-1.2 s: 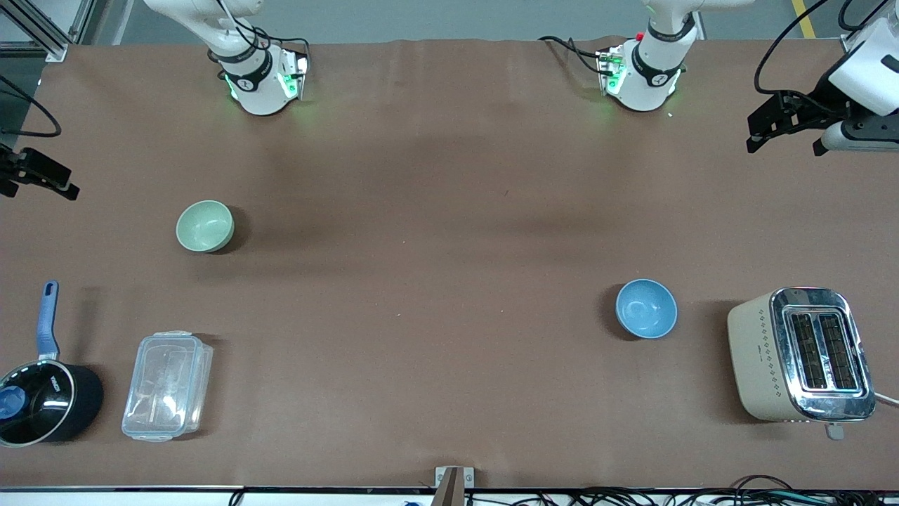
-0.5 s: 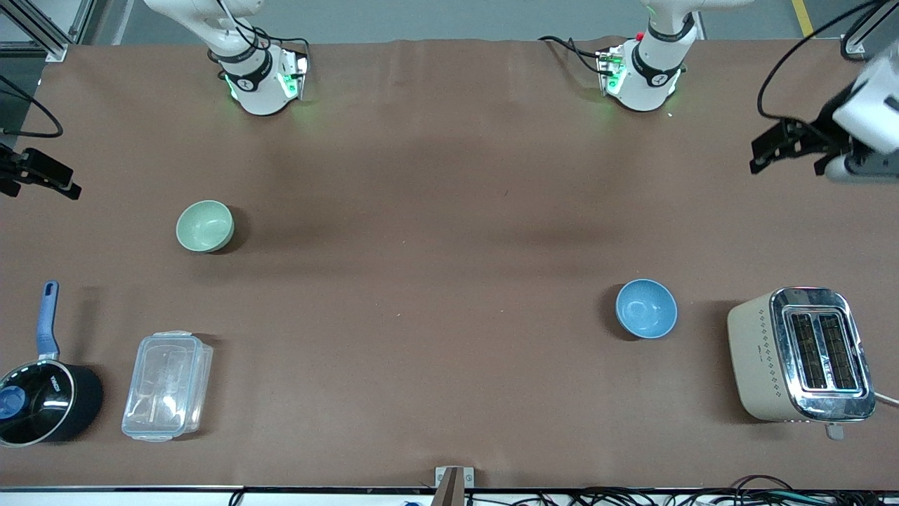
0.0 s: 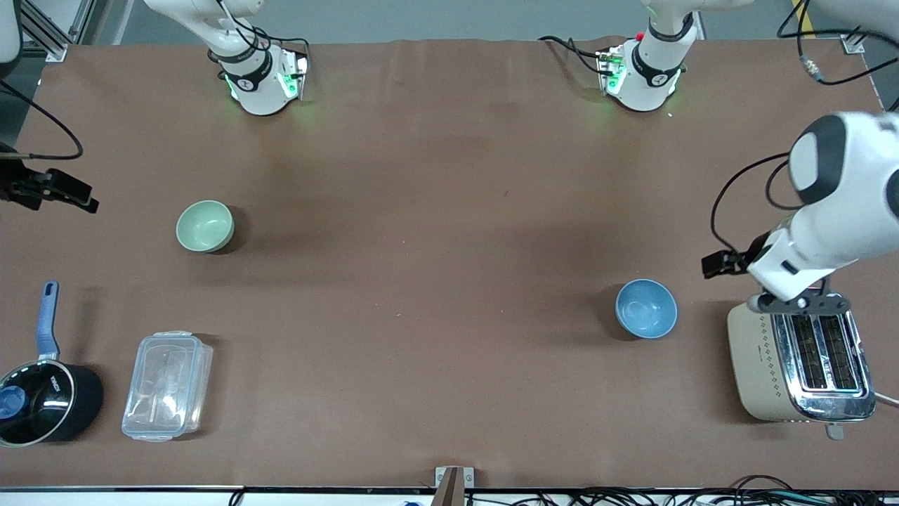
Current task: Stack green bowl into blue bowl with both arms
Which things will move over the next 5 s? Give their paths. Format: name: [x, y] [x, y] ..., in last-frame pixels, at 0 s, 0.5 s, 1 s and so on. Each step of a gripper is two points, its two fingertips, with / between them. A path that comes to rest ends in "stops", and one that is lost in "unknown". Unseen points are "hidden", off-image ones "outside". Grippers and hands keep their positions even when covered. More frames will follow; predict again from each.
green bowl: [205, 226] [205, 226] [205, 226] [205, 226] [205, 226] [206, 230] [208, 237] [252, 248] [312, 260] [368, 269] [405, 263]
blue bowl: [646, 308] [646, 308] [646, 308] [634, 304] [590, 290] [532, 278] [459, 268] [438, 266] stops
robot's left gripper: [709, 272]/[758, 274] [672, 302]/[714, 304] [660, 311]/[689, 312] [667, 312]/[672, 313] [642, 296]/[644, 296] [541, 263]/[543, 263] [473, 258]/[475, 257] [455, 263]/[464, 261] [509, 304]/[548, 295] [647, 290]/[699, 280] [722, 239]/[780, 234]
robot's right gripper: [40, 204]/[93, 207] [67, 228]/[112, 231] [108, 236]/[143, 236] [135, 238]/[166, 239] [163, 237]/[186, 237] [179, 239]/[187, 239] [186, 238]/[188, 238] [199, 244]/[201, 244] [250, 255]/[253, 256] [353, 256]/[356, 258] [412, 245]/[415, 247]

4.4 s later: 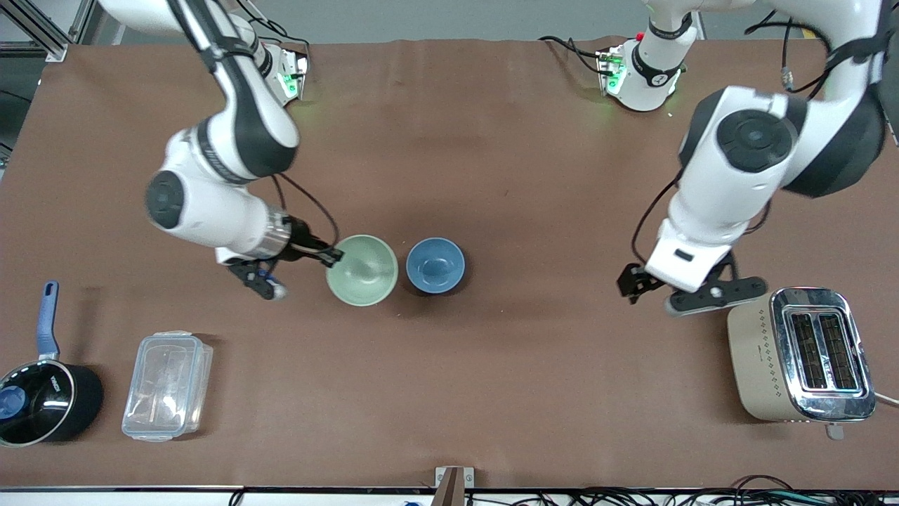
green bowl: [362, 270] [400, 264] [437, 259] stops
robot's left gripper: [633, 298]/[684, 288] [710, 248]/[768, 242] [766, 194]/[827, 192] [752, 164]/[814, 165] [754, 157]/[814, 158] [753, 159]/[814, 160] [754, 165]/[814, 165] stops
robot's right gripper: [338, 254]/[341, 256] [407, 249]/[411, 250] [413, 245]/[417, 247] [410, 252]/[414, 254] [406, 248]/[413, 251] [363, 258]/[391, 269] [233, 261]/[274, 275] [106, 241]/[152, 254] [2, 208]/[55, 224] outside/[52, 194] [4, 176]/[62, 187]

